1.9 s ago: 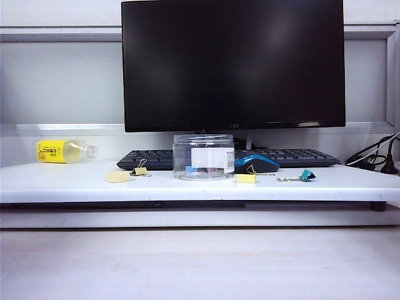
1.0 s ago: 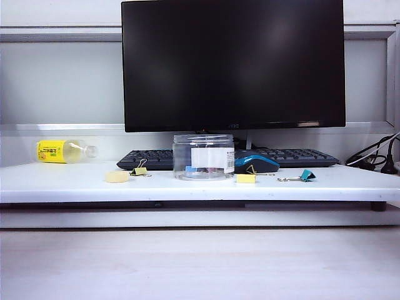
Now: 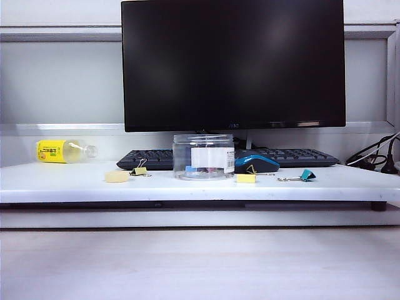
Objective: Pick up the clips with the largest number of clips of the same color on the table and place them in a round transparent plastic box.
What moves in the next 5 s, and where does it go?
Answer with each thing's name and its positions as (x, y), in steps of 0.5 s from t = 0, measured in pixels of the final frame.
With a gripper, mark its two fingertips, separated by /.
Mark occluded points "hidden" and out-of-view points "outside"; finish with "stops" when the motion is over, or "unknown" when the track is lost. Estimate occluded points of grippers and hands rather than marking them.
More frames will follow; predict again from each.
robot's left gripper: outside outside/(7, 56) (86, 118)/(117, 103) (108, 135)/(140, 136) (133, 144)/(154, 145) (138, 160)/(159, 164) (147, 163)/(164, 166) (158, 151)/(167, 153) (153, 160)/(169, 163) (156, 164)/(165, 165) (161, 165)/(162, 165)
robot's right gripper: outside (384, 45)/outside (271, 64)/(290, 89) (250, 103)/(272, 125) (245, 97)/(266, 120) (242, 94)/(262, 118) (242, 94)/(262, 118) (242, 94)/(262, 118) (242, 95)/(263, 119) stops

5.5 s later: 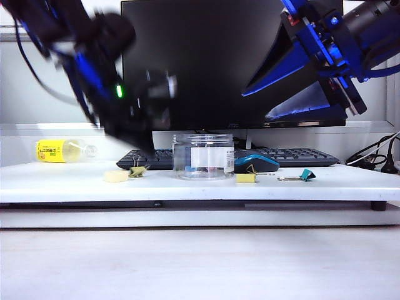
yellow binder clip: (138, 170) (138, 171) (139, 172) (139, 172) (152, 170) (152, 171) (152, 171) (153, 171) (158, 170) (152, 164) (173, 115)
robot's left gripper: (157, 154)/(158, 154) (149, 135)/(158, 136) (149, 147)/(159, 148) (142, 159)/(152, 161) (151, 168)/(151, 168) (146, 166)/(156, 169) (151, 163)/(162, 164) (161, 159)/(172, 159) (166, 163)/(168, 163) (157, 158)/(159, 158) (179, 106)/(180, 106)
robot's right gripper: (244, 97)/(265, 120) (248, 103)/(269, 123) (248, 103)/(269, 123) (248, 103)/(269, 123) (249, 105)/(270, 125) (249, 106)/(270, 125) (249, 106)/(271, 125) (249, 106)/(271, 125) (249, 106)/(271, 125) (249, 106)/(271, 125) (253, 110)/(275, 127)

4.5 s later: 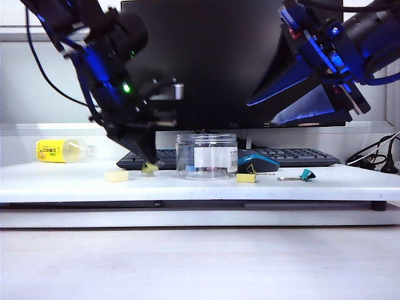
yellow binder clip: (150, 168) (172, 115) (190, 122) (200, 160) (201, 167) stops
robot's left gripper: (159, 161)/(160, 161) (177, 107)/(178, 106) (201, 97)/(202, 97) (204, 117)/(208, 116) (175, 31)/(187, 25) (84, 7)/(100, 6) (60, 23)/(77, 24) (41, 28)/(58, 30) (41, 28)/(58, 30) (43, 28)/(60, 29) (35, 14)/(52, 14)
robot's right gripper: (249, 106)/(271, 125) (253, 110)/(275, 127) (253, 111)/(275, 127) (253, 111)/(275, 127) (256, 147)/(279, 159) (250, 154)/(274, 162) (232, 146)/(261, 142) (239, 155)/(272, 157) (237, 151)/(272, 157) (240, 155)/(275, 157) (235, 160)/(270, 162)

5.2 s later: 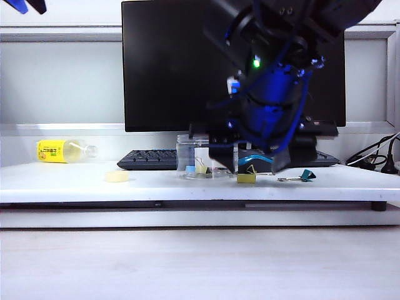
yellow binder clip: (246, 178) (248, 178) (254, 178) (261, 178) (258, 172) (253, 154) (248, 119) (230, 111) (211, 122) (211, 139) (215, 171)
teal binder clip: (302, 176) (302, 176) (318, 177) stops
robot's left gripper: (33, 12)/(50, 12) (30, 14)/(47, 14) (27, 11)/(44, 11) (26, 10)/(43, 10) (26, 10)/(43, 10) (21, 24)/(37, 24) (23, 19)/(40, 19) (25, 17)/(42, 17) stops
robot's right gripper: (238, 171)/(273, 171) (242, 174)/(277, 174) (244, 179)/(279, 179) (254, 178)/(271, 179) (256, 178)/(269, 178) (246, 155)/(258, 154) (257, 115)/(269, 114) (221, 101)/(232, 104) (203, 120)/(213, 123) (197, 121)/(215, 126) (218, 117)/(237, 121)

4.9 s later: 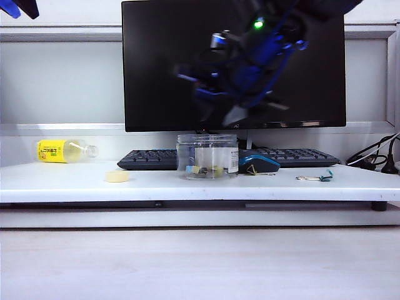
yellow binder clip: (255, 172) (255, 172) (255, 172) (255, 172) (255, 172) (256, 171) (257, 170) (243, 136) (212, 107) (203, 124) (194, 165)
robot's left gripper: (26, 16)/(43, 16) (56, 9)/(71, 3) (57, 9)/(72, 2) (56, 10)/(70, 4) (54, 11)/(69, 5) stops
robot's right gripper: (205, 120)/(224, 126) (244, 109)/(264, 112) (246, 153)/(265, 154) (244, 165)/(263, 166) (243, 172)/(262, 173) (248, 172)/(259, 173) (252, 171)/(257, 172) (251, 130)/(256, 131) (200, 96)/(205, 99) (198, 118)/(203, 121) (193, 122)/(203, 127)

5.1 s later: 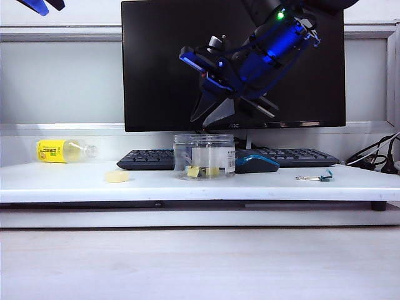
robot's left gripper: (53, 12)/(67, 7) outside outside outside outside outside outside outside/(7, 50) outside/(9, 99) outside/(9, 126) outside/(8, 126)
robot's right gripper: (193, 122)/(202, 127) (208, 36)/(216, 41) outside outside outside outside outside outside outside outside outside

